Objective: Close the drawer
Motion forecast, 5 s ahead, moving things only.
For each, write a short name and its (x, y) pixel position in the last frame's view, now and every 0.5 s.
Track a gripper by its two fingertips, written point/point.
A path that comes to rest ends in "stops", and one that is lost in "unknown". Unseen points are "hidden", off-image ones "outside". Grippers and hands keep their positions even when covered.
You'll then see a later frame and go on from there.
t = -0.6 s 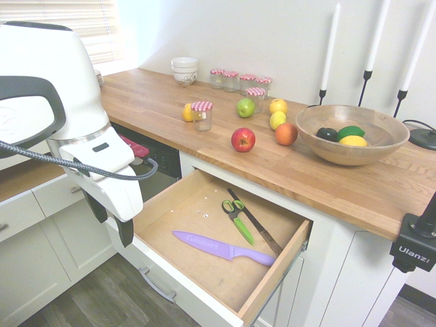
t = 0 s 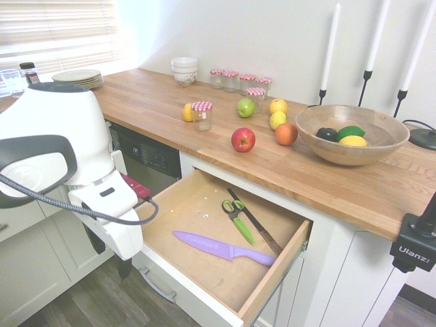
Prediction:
white wooden drawer with utensils: (211, 245) (211, 245) (211, 245) (211, 245) (213, 244) (220, 237) (228, 229) (237, 221) (249, 210) (260, 199) (267, 193)
gripper: (127, 277)/(105, 255) (135, 323)/(115, 299) outside/(128, 313) outside/(129, 315) (147, 326)/(136, 315) (163, 309)/(162, 308) (174, 282)/(174, 282) (189, 261)/(189, 261) (205, 242)/(205, 242) (214, 227)/(214, 227) (228, 219)/(228, 219)

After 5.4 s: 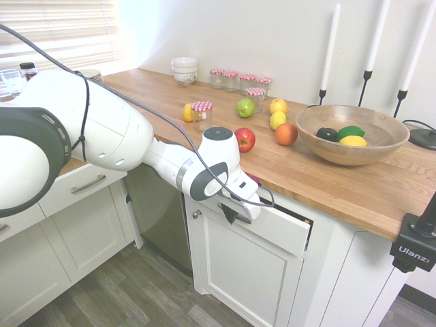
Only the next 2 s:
gripper: (232, 220)/(232, 220) (232, 217)/(232, 217) (234, 214)/(234, 214) (221, 234)/(221, 234) (193, 256)/(193, 256)

